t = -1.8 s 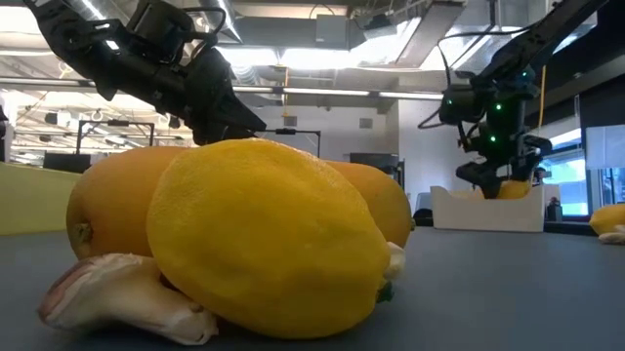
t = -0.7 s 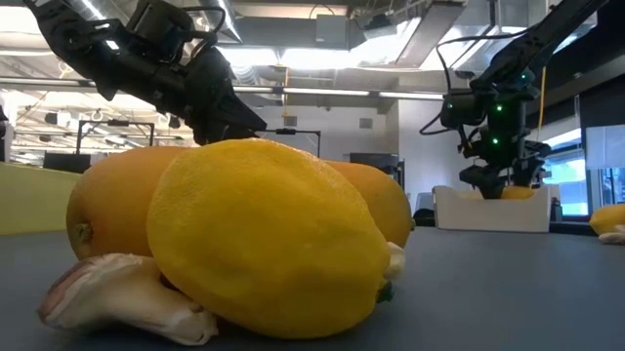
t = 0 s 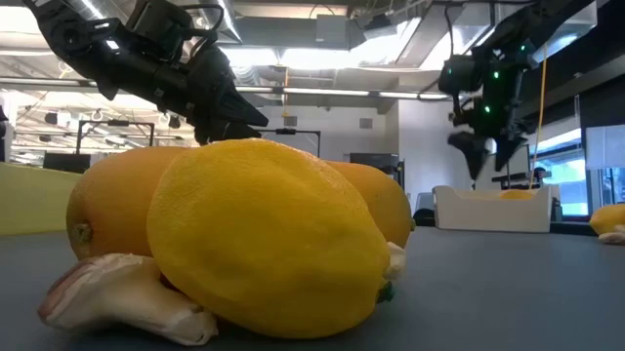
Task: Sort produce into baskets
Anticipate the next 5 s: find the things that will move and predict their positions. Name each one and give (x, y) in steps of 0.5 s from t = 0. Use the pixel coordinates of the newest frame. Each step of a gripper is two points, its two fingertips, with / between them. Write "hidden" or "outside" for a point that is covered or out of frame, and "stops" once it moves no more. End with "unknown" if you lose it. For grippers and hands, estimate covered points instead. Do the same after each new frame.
yellow lemon: hidden hidden hidden hidden hidden hidden (294, 113) (295, 94) (298, 92) (338, 104) (415, 131)
robot's left gripper: (261, 136)/(267, 123) (255, 151)/(257, 140) (255, 188)/(257, 178) (254, 213)/(257, 203) (274, 220)/(275, 215) (277, 182)/(277, 178) (281, 115)/(281, 107) (285, 105)/(284, 97) (286, 102)/(285, 91) (275, 134)/(274, 125) (275, 133)/(276, 127)
robot's right gripper: (471, 177)/(495, 170) (397, 140)/(412, 149) (370, 133)/(381, 145) (365, 165)/(378, 173) (352, 159)/(365, 169) (332, 120)/(336, 140) (307, 77)/(310, 108) (297, 74)/(301, 98) (297, 79)/(300, 90) (331, 97)/(337, 102) (417, 125)/(426, 121)

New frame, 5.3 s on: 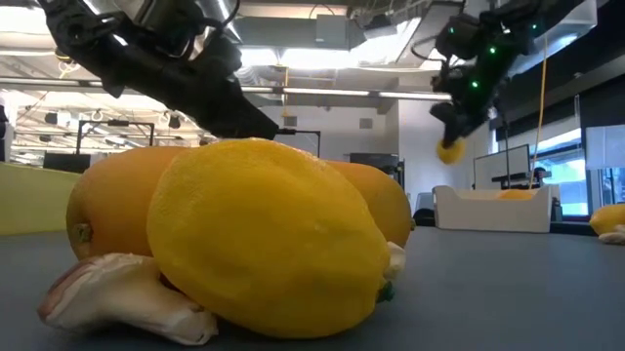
yellow lemon: (450, 148) (474, 172) (480, 192) (483, 198) hidden hidden hidden hidden hidden hidden hidden
robot's left gripper: (274, 136)/(277, 129) (273, 137)/(277, 133) (273, 136)/(278, 132) (273, 136)/(278, 131) (273, 140)/(277, 136) (265, 154)/(271, 149) (266, 158)/(270, 152) (264, 176)/(268, 166) (265, 176)/(268, 166) (265, 176)/(268, 166) (272, 163)/(270, 154)
robot's right gripper: (445, 146)/(454, 143) (469, 167)/(479, 164) (476, 194)/(487, 190) (475, 199)/(493, 191) (434, 160)/(453, 161) (354, 126)/(366, 136) (328, 164)/(326, 174) (323, 213)/(322, 219) (314, 221)/(316, 222) (312, 229)/(313, 229) (306, 176)/(306, 176)

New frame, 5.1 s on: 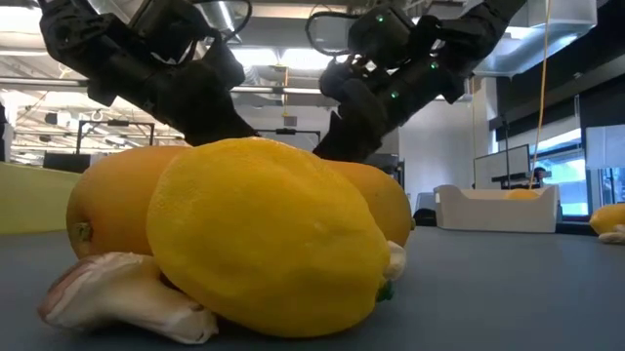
robot's left gripper: (273, 161)/(271, 153) (273, 161)/(271, 157) (279, 149)/(279, 138) (279, 145)/(279, 143) (278, 144)/(279, 142) (215, 151)/(219, 151) (181, 175)/(186, 175) (176, 184)/(187, 185) (212, 154)/(221, 148) (265, 149)/(271, 140) (298, 190)/(303, 184)
robot's right gripper: (303, 171)/(304, 171) (294, 157)/(294, 157) (284, 139)/(284, 140) (281, 133)/(281, 134) (289, 127)/(292, 135) (366, 137)/(368, 142) (378, 176)/(383, 180) (378, 180)/(383, 183) (371, 174)/(375, 177) (366, 169)/(371, 173) (365, 168)/(370, 172)

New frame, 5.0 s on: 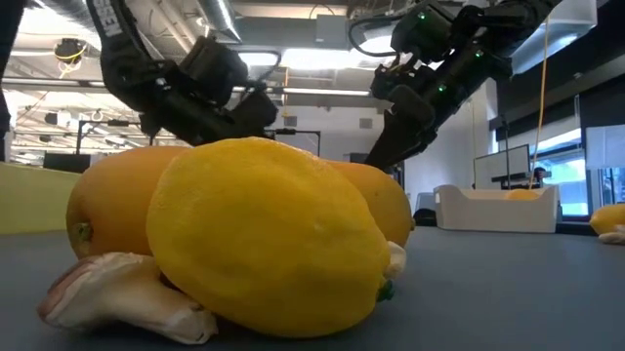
robot's left gripper: (298, 193)/(304, 187) (304, 217)/(311, 213) (302, 220)/(309, 217) (307, 226)/(310, 225) (302, 198)/(303, 198) (259, 148)/(261, 147) (203, 154)/(205, 154) (186, 169)/(189, 170) (185, 164)/(195, 169) (240, 148)/(246, 147) (270, 181)/(274, 181)
robot's right gripper: (365, 168)/(369, 172) (365, 167)/(370, 172) (365, 168)/(370, 173) (366, 168)/(370, 173) (369, 171)/(374, 176) (368, 170)/(372, 175) (367, 169)/(371, 174) (365, 182)/(370, 185) (364, 214)/(371, 216) stops

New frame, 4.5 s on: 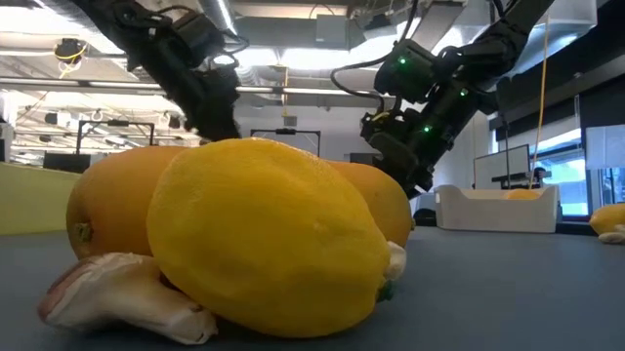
robot's left gripper: (240, 148)/(246, 147) (270, 181)/(274, 181) (287, 206)/(292, 208) (293, 215)/(294, 216) (294, 222)/(294, 222) (270, 158)/(271, 158) (202, 150)/(203, 150) (189, 172)/(190, 172) (200, 160)/(207, 162) (267, 154)/(274, 150) (290, 203)/(301, 200)
robot's right gripper: (363, 215)/(372, 218) (363, 215)/(372, 218) (363, 215)/(372, 218) (359, 212)/(368, 215) (356, 208)/(364, 212) (356, 209)/(365, 213) (355, 208)/(364, 213) (355, 208)/(366, 212) (354, 207)/(365, 213) (343, 198)/(359, 207) (344, 199)/(358, 206)

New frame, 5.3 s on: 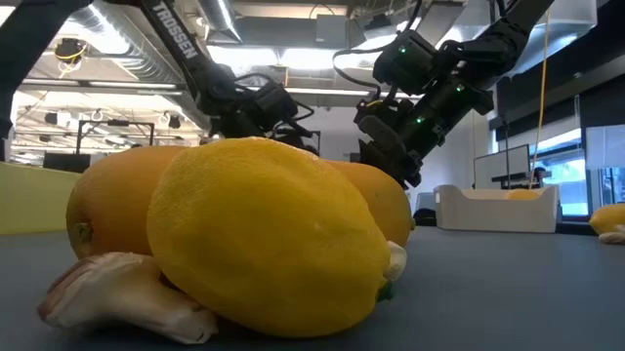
robot's left gripper: (300, 213)/(312, 209) (309, 223)/(314, 221) (301, 193)/(302, 192) (236, 137)/(238, 137) (183, 170)/(185, 170) (184, 171)/(187, 171) (190, 163)/(199, 162) (226, 137)/(230, 130) (247, 135)/(246, 124) (245, 167)/(245, 160) (255, 167)/(255, 162)
robot's right gripper: (344, 198)/(357, 206) (343, 198)/(357, 205) (344, 198)/(357, 205) (344, 198)/(355, 203) (344, 198)/(355, 202) (344, 198)/(355, 203) (344, 198)/(355, 203) (359, 161)/(352, 181) (406, 156)/(385, 183) (513, 180)/(506, 181) (584, 194)/(579, 189)

